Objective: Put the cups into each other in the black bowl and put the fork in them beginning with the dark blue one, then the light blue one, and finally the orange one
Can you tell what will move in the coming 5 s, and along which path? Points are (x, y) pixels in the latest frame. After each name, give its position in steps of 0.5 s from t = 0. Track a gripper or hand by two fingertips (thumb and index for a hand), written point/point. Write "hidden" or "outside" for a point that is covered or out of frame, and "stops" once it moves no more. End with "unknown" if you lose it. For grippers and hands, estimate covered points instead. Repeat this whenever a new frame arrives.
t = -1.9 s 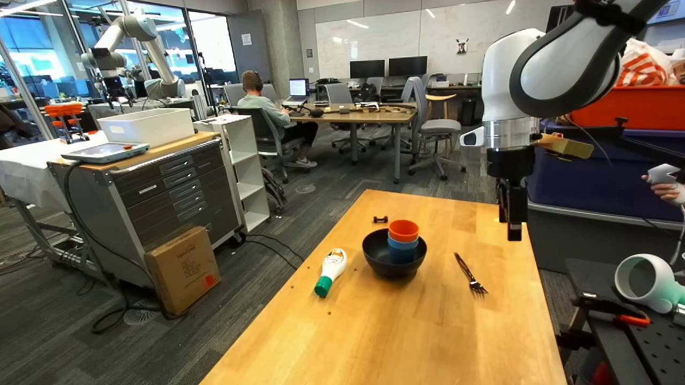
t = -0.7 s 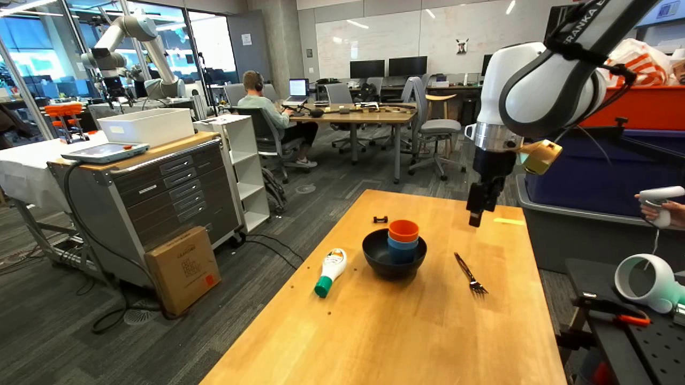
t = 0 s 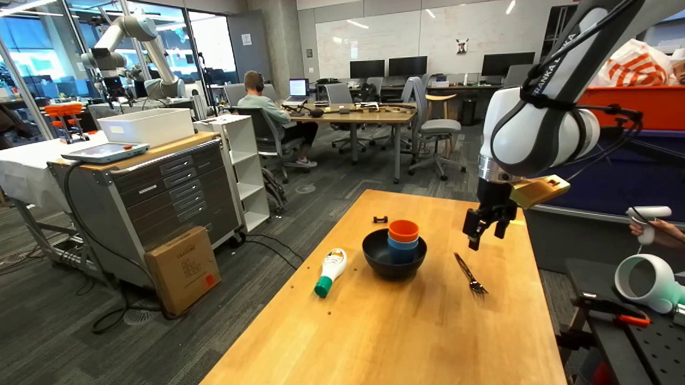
dark metal fork: (470, 275) (470, 275) (470, 275) (470, 275) (470, 275) (470, 275) (470, 275) (469, 274) (463, 260) (451, 234) (435, 205)
dark metal fork: (469, 275) (469, 275) (469, 275) (469, 275) (469, 275) (469, 275) (468, 276) (467, 275) (462, 261) (450, 235) (434, 205)
white VR controller: (648, 220) (626, 229) (624, 234) (633, 233) (641, 234) (643, 234) (643, 234) (649, 221) (657, 205) (664, 190) (670, 176)
operator's hand: (648, 218)/(630, 219) (625, 231)/(611, 230) (624, 235)/(609, 235) (633, 236)/(617, 236) (641, 237)/(625, 237) (643, 237)/(627, 238) (643, 237)/(627, 238) (648, 223)/(632, 222) (656, 207)/(640, 206) (664, 190)/(647, 190) (670, 172)/(654, 174)
gripper: (498, 238)/(475, 249) (487, 244)/(461, 252) (480, 254)/(454, 263) (474, 265)/(449, 274) (476, 269)/(451, 280) (478, 276)/(460, 285) (474, 277)/(469, 279) (473, 278)/(469, 279) (466, 266)/(463, 267) (464, 240)/(460, 241) (442, 209)/(439, 209)

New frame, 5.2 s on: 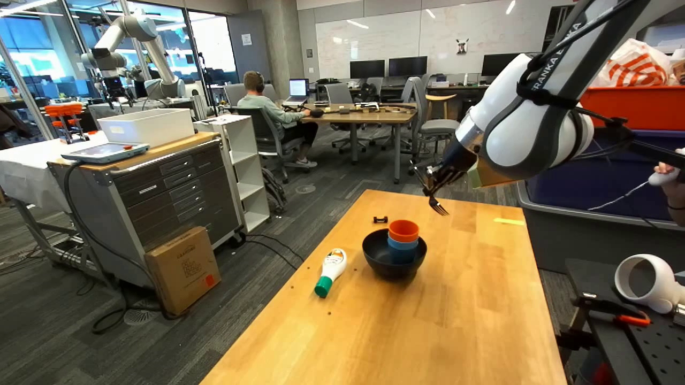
dark metal fork: (429, 194) (419, 178) (419, 180) (413, 189) (399, 195) (390, 200) (395, 214) stops
dark metal fork: (428, 194) (418, 180) (418, 181) (412, 190) (397, 196) (388, 201) (392, 215) stops
white VR controller: (672, 170) (674, 193) (659, 208) (638, 216) (634, 218) (634, 218) (636, 215) (648, 184) (646, 153) (640, 149) (637, 152)
operator's hand: (672, 165)/(656, 168) (675, 185)/(662, 186) (658, 200)/(641, 202) (635, 205)/(615, 211) (628, 208)/(609, 214) (627, 209)/(608, 214) (631, 205)/(611, 211) (649, 177)/(630, 180) (647, 159)/(626, 158) stops
gripper: (429, 193)/(425, 194) (415, 175)/(413, 176) (418, 174)/(416, 175) (412, 189)/(409, 190) (397, 196)/(395, 197) (389, 203)/(386, 204) (394, 202)/(381, 209) (399, 205)/(378, 217) (396, 204)/(377, 212) (410, 221)/(391, 229) (430, 265)/(414, 273)

